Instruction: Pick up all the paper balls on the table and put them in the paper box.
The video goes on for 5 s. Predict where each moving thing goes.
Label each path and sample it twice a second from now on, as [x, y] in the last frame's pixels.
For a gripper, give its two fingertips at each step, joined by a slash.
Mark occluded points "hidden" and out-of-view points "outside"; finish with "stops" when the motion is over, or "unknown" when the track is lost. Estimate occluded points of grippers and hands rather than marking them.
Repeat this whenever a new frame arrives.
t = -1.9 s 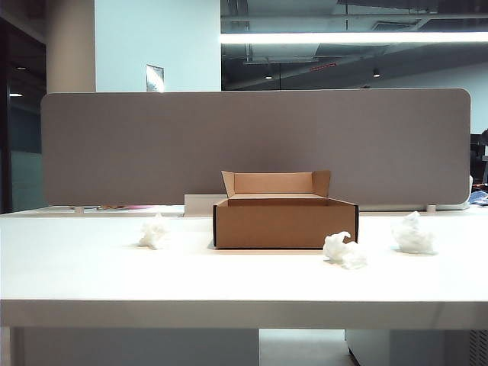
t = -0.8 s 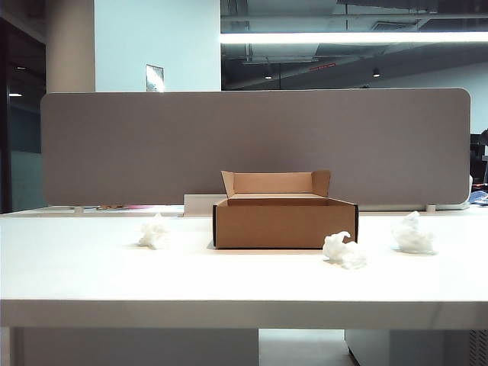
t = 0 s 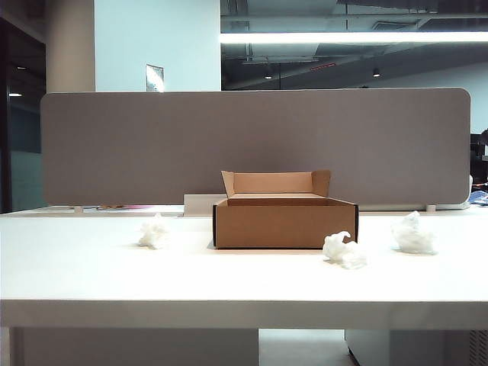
white crumpled paper ball: [413, 234] [413, 234] [413, 234] [413, 234] [413, 234] [413, 234] [415, 234] [413, 235] [414, 222] [383, 166] [337, 174]
robot's left gripper: outside outside outside outside outside outside [20, 112]/[21, 111] [83, 137]/[95, 132] [124, 185]/[146, 178] [128, 209]/[163, 197] [127, 213]/[163, 202]
robot's right gripper: outside outside [443, 135]/[447, 135] [399, 187]/[441, 189] [400, 226]/[436, 225] [401, 228]/[437, 225] [406, 227]/[430, 225] [401, 248]/[423, 248] [415, 240]/[416, 240] [392, 175]/[393, 175] [309, 181]/[311, 181]

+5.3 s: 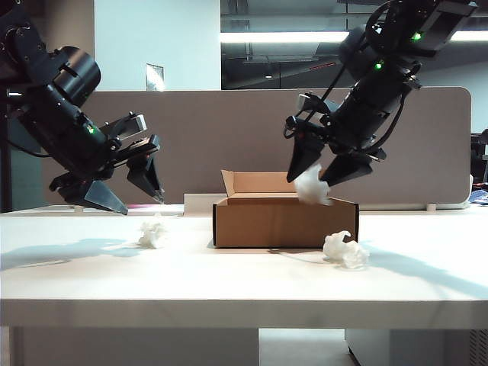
white crumpled paper ball: [155, 233] [155, 233] [151, 233] [152, 213] [202, 169] hidden hidden hidden hidden hidden hidden
white crumpled paper ball: [345, 251] [345, 251] [345, 251] [345, 251] [345, 251] [345, 251] [345, 251] [345, 251] [345, 251] [338, 249] [321, 224]
robot's left gripper: [127, 213]/[163, 202] [127, 213]/[162, 203] [139, 224]/[172, 217] [143, 237]/[150, 236] [197, 148]/[202, 147] [247, 167]/[257, 165] [224, 167]/[268, 159] [205, 130]/[233, 123] [210, 142]/[216, 140] [204, 135]/[210, 133] [202, 135]/[207, 134]
robot's right gripper: [290, 183]/[318, 189] [283, 138]/[321, 150] [291, 76]/[330, 91] [296, 85]/[336, 99] [296, 86]/[337, 100] [311, 101]/[354, 113] [325, 122]/[370, 134] [333, 177]/[382, 193] [314, 215]/[363, 227] [335, 257]/[361, 259] [321, 217]/[326, 218]

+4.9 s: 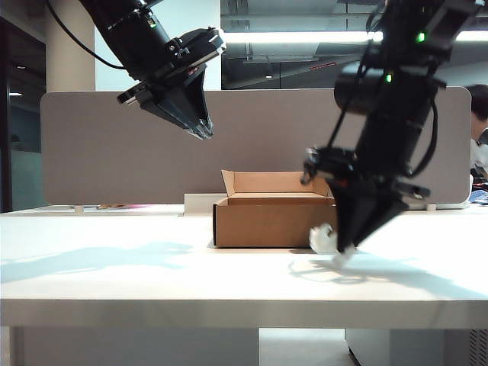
white crumpled paper ball: [332, 244] [292, 176] hidden hidden hidden hidden hidden hidden hidden hidden hidden
robot's left gripper: [204, 135]/[209, 133] [200, 136]/[205, 134] [199, 137]/[204, 135] [158, 102]/[159, 101] [77, 69]/[78, 69] outside outside outside outside stops
robot's right gripper: [343, 255]/[348, 256] [294, 158]/[294, 158] [271, 181]/[303, 184] [324, 127]/[325, 127] [420, 121]/[420, 121] outside outside outside outside stops

